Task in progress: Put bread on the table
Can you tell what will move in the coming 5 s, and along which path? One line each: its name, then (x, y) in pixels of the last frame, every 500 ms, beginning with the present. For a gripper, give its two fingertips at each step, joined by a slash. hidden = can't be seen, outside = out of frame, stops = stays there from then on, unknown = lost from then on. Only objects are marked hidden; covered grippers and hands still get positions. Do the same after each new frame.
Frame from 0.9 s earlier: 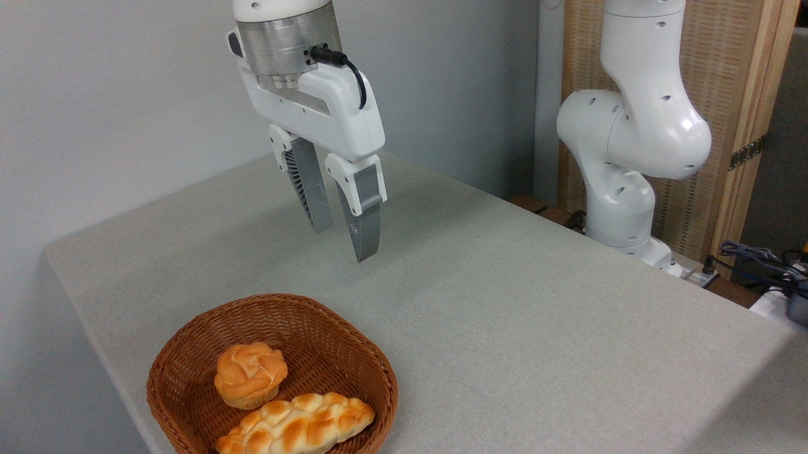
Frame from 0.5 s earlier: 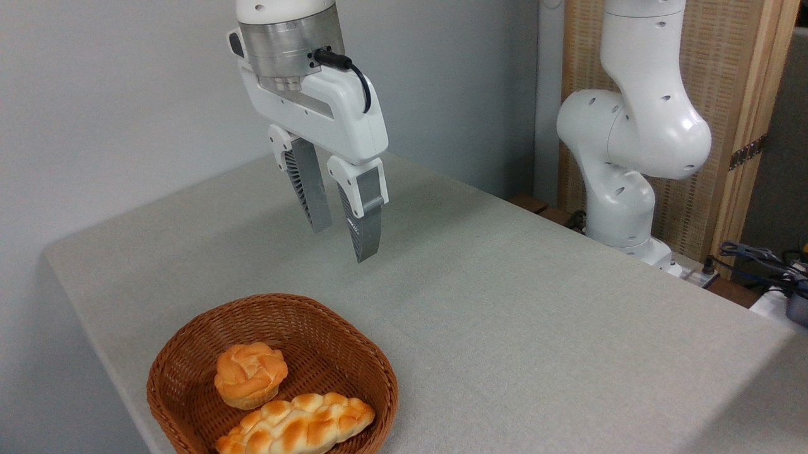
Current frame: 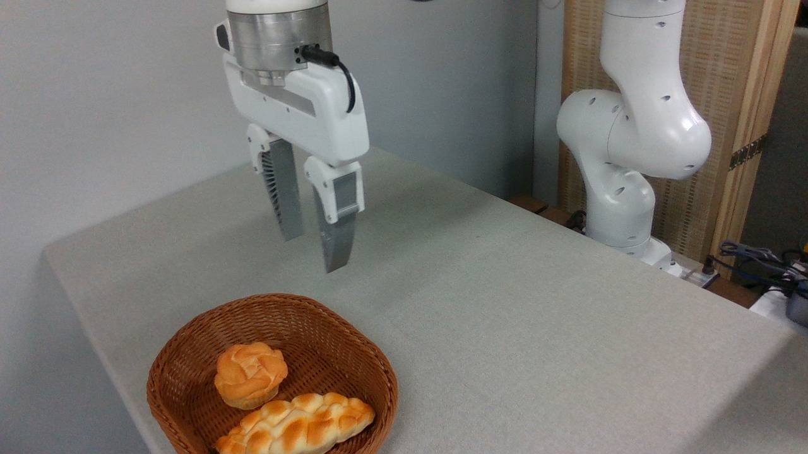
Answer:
round knotted bread roll: (250, 375) (250, 375) (249, 378) (250, 379) (252, 379) (262, 343) (323, 281) (392, 270) (402, 282) (409, 300) (415, 306)
robot gripper: (294, 237)/(337, 267) (262, 291)/(295, 327) (240, 341)/(262, 381) (236, 365)/(250, 398) (240, 373)/(247, 394) (251, 340)/(256, 355) (312, 279)/(318, 292) (385, 271)/(385, 283) (398, 283)/(394, 295) (385, 268)/(388, 294) (342, 241)/(359, 272)

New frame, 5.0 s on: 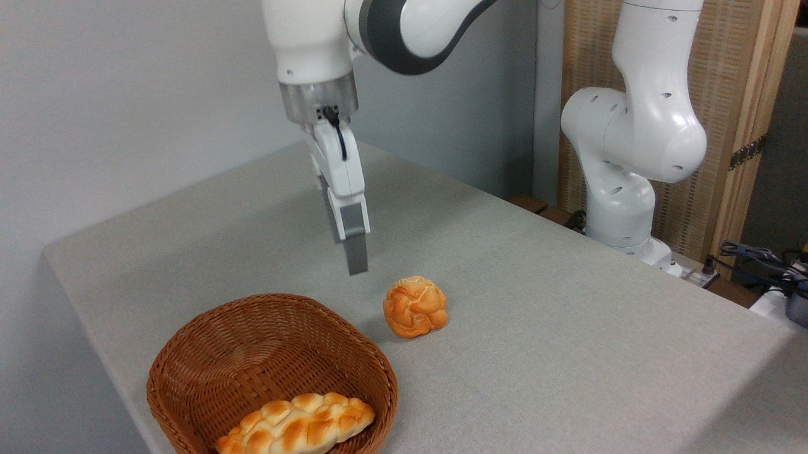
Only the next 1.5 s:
robot gripper: (342, 241)/(359, 272) (323, 201)/(364, 231) (311, 214)/(359, 245) (307, 212)/(351, 242)

